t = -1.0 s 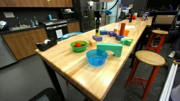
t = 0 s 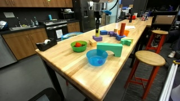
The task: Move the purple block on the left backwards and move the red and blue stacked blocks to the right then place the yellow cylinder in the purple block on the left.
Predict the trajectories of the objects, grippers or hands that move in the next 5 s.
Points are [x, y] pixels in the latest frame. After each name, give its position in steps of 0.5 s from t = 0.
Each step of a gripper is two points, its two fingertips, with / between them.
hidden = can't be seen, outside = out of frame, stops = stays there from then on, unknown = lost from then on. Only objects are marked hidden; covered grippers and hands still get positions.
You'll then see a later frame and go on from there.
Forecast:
gripper: [97, 31]/[97, 33] [97, 31]/[96, 33] [99, 34]/[97, 35] [99, 34]/[98, 35] [100, 34]/[98, 36] [102, 33]/[98, 36] [102, 33]/[98, 36] [102, 30]/[98, 33] [103, 25]/[100, 28] [108, 23]/[106, 26] [111, 23]/[110, 26]

